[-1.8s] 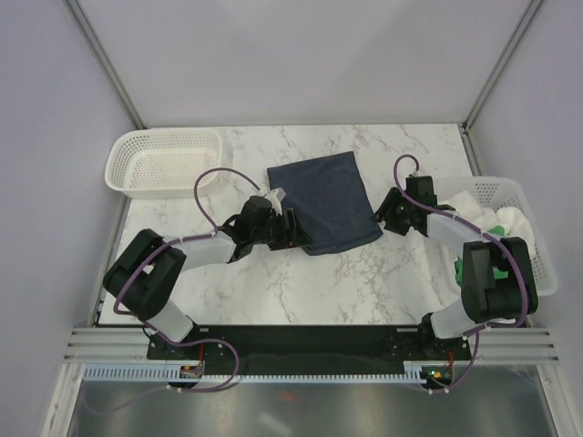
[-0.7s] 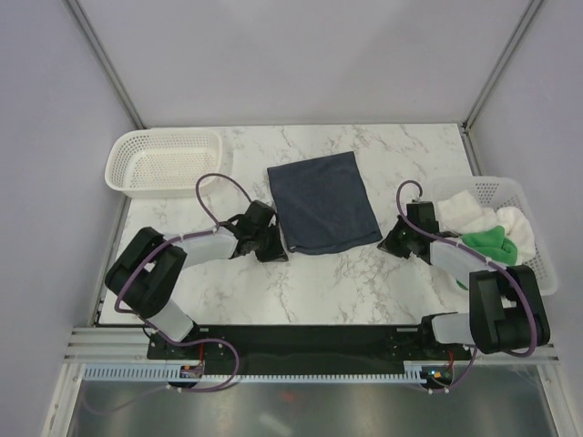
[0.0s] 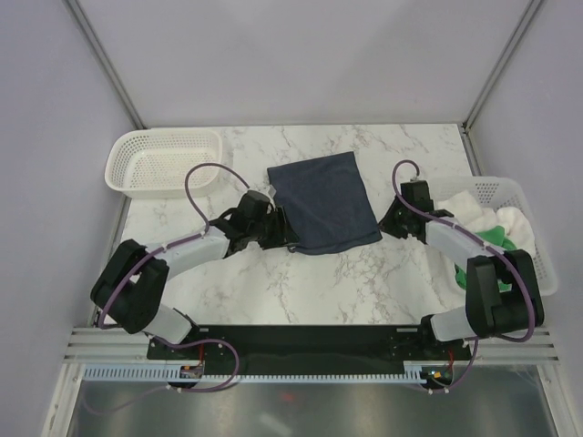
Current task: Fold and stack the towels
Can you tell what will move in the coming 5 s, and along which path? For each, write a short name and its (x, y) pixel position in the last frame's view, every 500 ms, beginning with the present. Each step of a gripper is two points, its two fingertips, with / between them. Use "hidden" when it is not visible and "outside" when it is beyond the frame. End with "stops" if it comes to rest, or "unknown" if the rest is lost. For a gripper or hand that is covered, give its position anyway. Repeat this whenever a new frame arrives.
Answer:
robot's left gripper: (287, 243)/(299, 240) (289, 247)/(302, 245) (286, 243)/(299, 241) (293, 241)/(295, 241) (294, 239)/(294, 239) (292, 238)/(292, 238) (293, 235)/(293, 235) stops

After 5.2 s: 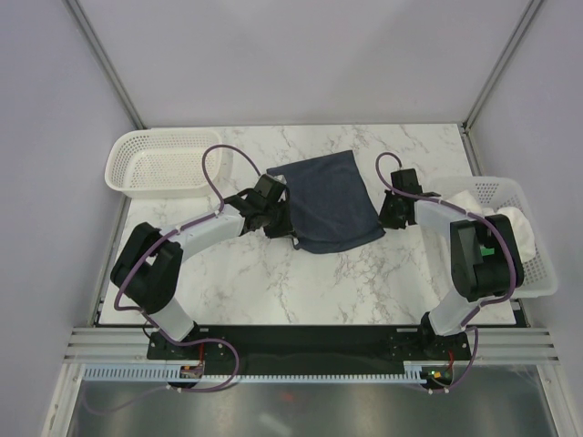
robot's left gripper: (295, 235)/(295, 235) (294, 236)/(294, 236) (300, 230)/(300, 230) (300, 225)/(300, 225) (300, 221)/(300, 221) (304, 214)/(304, 214) (304, 214)/(304, 214) (304, 208)/(304, 208) stops
robot's right gripper: (381, 225)/(381, 225) (382, 219)/(382, 219) (379, 217)/(384, 218) (375, 216)/(382, 219) (364, 219)/(366, 220) (330, 232)/(330, 232) (316, 234)/(316, 234) (325, 246)/(325, 246) (329, 222)/(342, 230) (359, 217)/(372, 230) (369, 219)/(379, 230)

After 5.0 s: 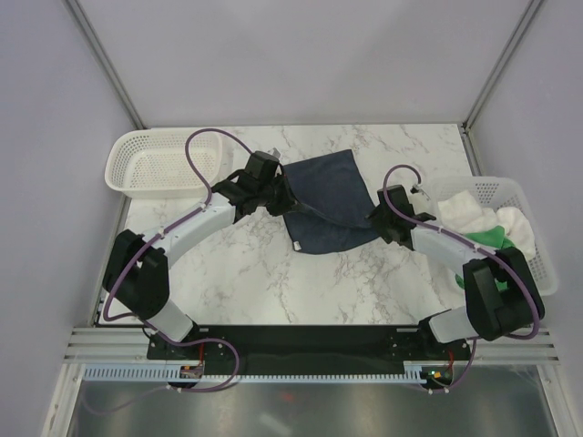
dark blue towel: (328, 202) (328, 202) (328, 202) (328, 202) (325, 204) (326, 207) (329, 207) (327, 209) (326, 212) (327, 215) (329, 218)
robot's left gripper: (302, 208)/(302, 208) (302, 208)/(302, 208) (301, 208)/(301, 208) (295, 210)/(295, 210) (291, 248)/(291, 248) (288, 260)/(300, 257) (289, 219)/(300, 215) (253, 222)/(265, 216) (283, 230)/(293, 227) (288, 257)/(297, 254) (281, 229)/(296, 224)
robot's right gripper: (369, 219)/(379, 230) (373, 223)/(378, 229) (379, 221)/(379, 221) (383, 208)/(383, 208) (382, 231)/(382, 231) (382, 233)/(388, 237) (381, 213)/(388, 217) (378, 243)/(383, 246) (365, 258)/(371, 261) (369, 243)/(370, 243) (369, 244)/(378, 248)

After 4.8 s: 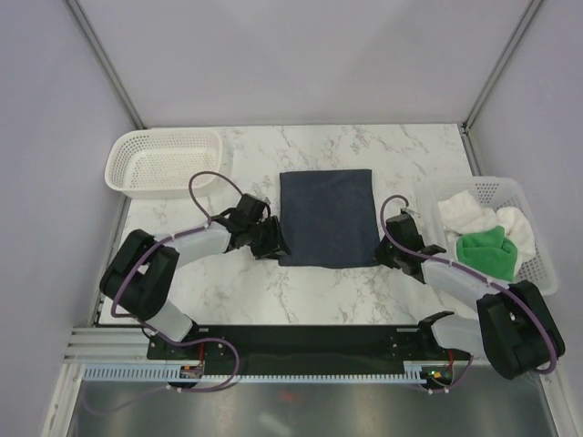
robot's left gripper: (279, 256)/(290, 253) (276, 167)/(289, 164) (282, 176)/(295, 176) (281, 174)/(293, 175) (283, 176)/(294, 177) (283, 173)/(296, 173) (293, 174)/(296, 173) (290, 172)/(290, 172) (282, 162)/(282, 162) (282, 186)/(282, 186) (280, 207)/(280, 207)
robot's right gripper: (373, 255)/(374, 255) (358, 182)/(372, 187) (364, 167)/(376, 168) (365, 172)/(375, 173) (368, 173)/(371, 173) (372, 172)/(374, 172) (372, 172)/(373, 172) (369, 168)/(369, 168) (366, 163)/(366, 163) (368, 180)/(368, 180) (367, 207)/(367, 207)

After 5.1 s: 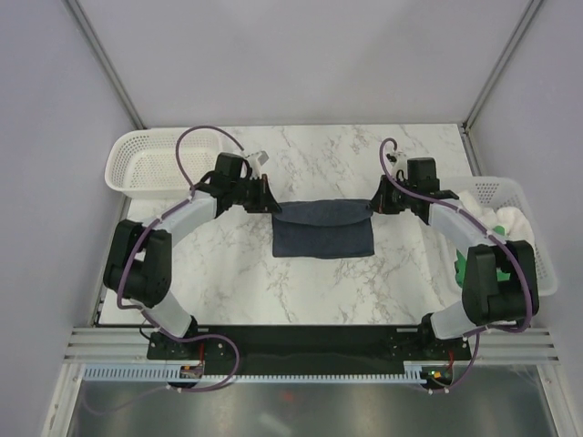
robot's left gripper: (280, 210)/(280, 210) (283, 231)/(283, 231) (280, 244)/(280, 244) (274, 252)/(279, 252) (272, 229)/(288, 228) (272, 236)/(284, 234) (274, 216)/(283, 214) (273, 219)/(281, 217) (275, 219)/(278, 219) (275, 209)/(275, 209) (268, 207)/(274, 205)
robot's right gripper: (368, 207)/(368, 207) (372, 220)/(372, 220) (371, 231)/(371, 231) (371, 247)/(378, 249) (371, 227)/(376, 228) (362, 254)/(366, 255) (358, 236)/(362, 238) (352, 239)/(356, 241) (354, 245)/(357, 246) (360, 252)/(362, 253) (359, 251)/(362, 252)

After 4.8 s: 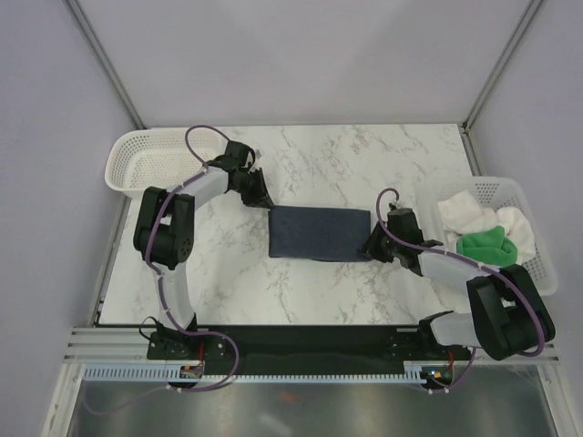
dark blue towel: (321, 234) (321, 235) (321, 235) (321, 236) (321, 236) (321, 237) (321, 237) (321, 237) (321, 237) (318, 228) (305, 210)
robot's left gripper: (272, 206)/(272, 206) (271, 200)/(278, 198) (272, 252)/(277, 251) (274, 242)/(284, 239) (268, 250)/(278, 247) (265, 232)/(279, 228) (272, 233)/(284, 229) (275, 234)/(285, 230) (269, 238)/(281, 234) (285, 236)/(285, 236) (278, 185)/(278, 185)
robot's right gripper: (360, 251)/(362, 252) (358, 241)/(361, 243) (361, 245)/(364, 246) (356, 243)/(356, 243) (348, 259)/(349, 259) (334, 243)/(336, 243) (317, 265)/(318, 266) (317, 264)/(319, 265) (318, 254)/(321, 255) (318, 229)/(334, 230) (322, 222)/(340, 223)

